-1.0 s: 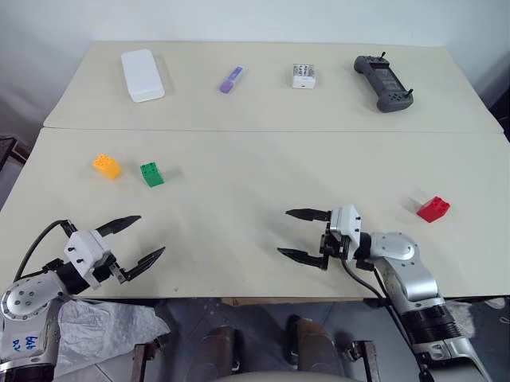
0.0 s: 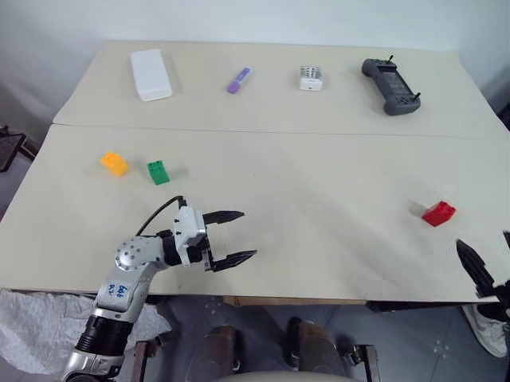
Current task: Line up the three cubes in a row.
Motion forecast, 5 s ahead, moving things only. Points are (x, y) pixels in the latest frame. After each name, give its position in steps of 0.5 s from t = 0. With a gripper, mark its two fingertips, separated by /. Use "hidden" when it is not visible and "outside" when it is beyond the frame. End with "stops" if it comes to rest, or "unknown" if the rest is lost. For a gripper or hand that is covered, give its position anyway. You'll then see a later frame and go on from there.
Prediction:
red toy block: (438, 213) (436, 210) (441, 211) (401, 208) (352, 204) (303, 201) (304, 203) (311, 203) (311, 204) (312, 204) (317, 205)
green toy block: (159, 173) (154, 174) (156, 173) (152, 174) (148, 175) (145, 176) (145, 176) (155, 173) (155, 173) (172, 175) (207, 174)
yellow toy block: (115, 164) (110, 166) (112, 165) (108, 166) (104, 168) (100, 169) (100, 169) (111, 164) (111, 164) (113, 163) (120, 159)
left gripper: (245, 214)/(257, 251) (245, 214)/(257, 251) (242, 212)/(255, 248) (227, 212)/(241, 249) (209, 213)/(223, 249) (190, 213)/(206, 250) (68, 224)/(112, 234) (65, 218)/(109, 219) (137, 174)/(169, 172) (160, 171)/(181, 177) (199, 164)/(210, 179)
right gripper: (504, 232)/(457, 240) (483, 228)/(443, 230) (451, 208)/(419, 206) (409, 204)/(389, 209) (359, 198)/(347, 211) (308, 193)/(304, 213) (311, 181)/(312, 222) (313, 175)/(301, 213) (308, 177)/(298, 216) (328, 188)/(315, 225) (351, 201)/(336, 238)

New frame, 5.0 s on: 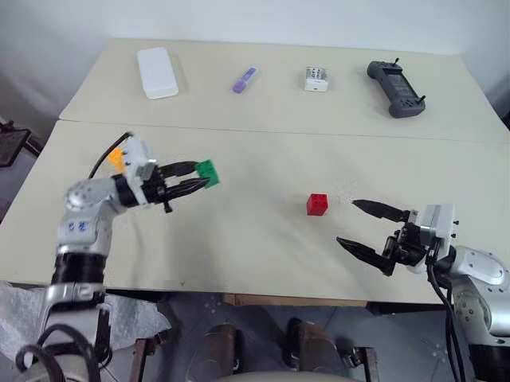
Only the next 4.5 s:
red toy block: (317, 205) (310, 203) (303, 202) stops
green toy block: (207, 174) (228, 188) (248, 202) (255, 205) stops
yellow toy block: (120, 159) (109, 164) (99, 169) (99, 169) (98, 170) (104, 172) (147, 182) (198, 201) (209, 202) (205, 204)
left gripper: (199, 164)/(210, 179) (204, 168)/(214, 192) (209, 171)/(218, 204) (157, 173)/(176, 199) (105, 165)/(132, 179) (94, 166)/(121, 173) (139, 176)/(154, 188) (192, 193)/(198, 210) (200, 193)/(205, 214) (179, 189)/(185, 222)
right gripper: (351, 201)/(336, 238) (341, 200)/(327, 237) (331, 198)/(317, 236) (309, 190)/(297, 231) (293, 184)/(283, 227) (287, 183)/(277, 227) (301, 187)/(290, 230) (323, 196)/(312, 237) (329, 204)/(317, 245) (336, 201)/(325, 240)

